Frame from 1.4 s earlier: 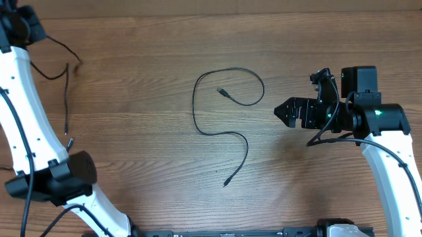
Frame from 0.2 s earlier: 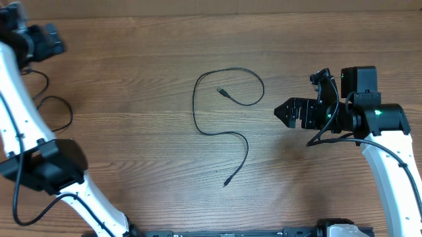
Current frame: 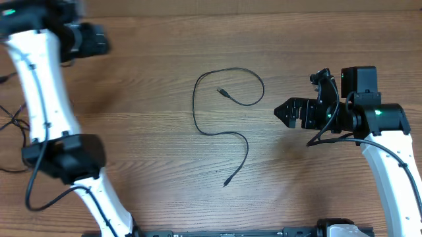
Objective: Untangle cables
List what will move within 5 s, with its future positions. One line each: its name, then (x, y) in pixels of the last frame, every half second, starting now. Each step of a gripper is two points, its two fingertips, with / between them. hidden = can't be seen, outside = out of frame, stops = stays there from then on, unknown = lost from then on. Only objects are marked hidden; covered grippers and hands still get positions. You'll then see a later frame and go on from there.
thin black USB cable: (228, 118) (228, 118) (229, 117) (198, 120) (121, 128) (43, 135) (35, 125) (45, 113) (50, 110) stops
robot's left gripper: (87, 53)/(116, 47) (164, 80)/(192, 81) (203, 100)/(203, 100) (195, 72)/(195, 72) (66, 12)/(66, 12) outside outside outside (9, 74)/(41, 56) (96, 54)/(135, 52) (115, 94)/(152, 90)

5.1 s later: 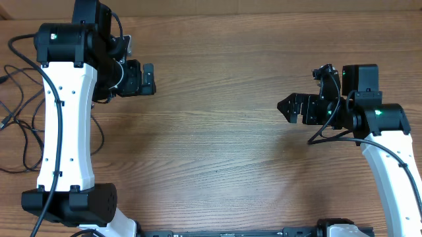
robot's left gripper: (119, 94)/(155, 90) (121, 94)/(157, 89) (150, 49)/(186, 55) (144, 53)/(185, 69) (113, 111)/(151, 118) (105, 129)/(140, 130) (115, 141)/(146, 136) stops
robot's right gripper: (281, 107)/(309, 108) (281, 107)/(309, 108) (281, 107)/(309, 108) (281, 107)/(309, 108) (281, 107)/(309, 107) (281, 107)/(309, 108) (281, 107)/(309, 108) (281, 107)/(309, 108) (281, 107)/(309, 108) (287, 98)/(318, 96) (294, 103)/(330, 90)

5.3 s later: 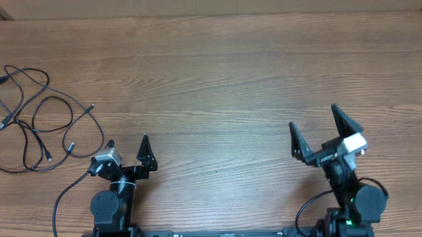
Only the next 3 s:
robot's right gripper: (294, 122)/(331, 106) (286, 133)/(319, 120) (290, 139)/(323, 129) stops

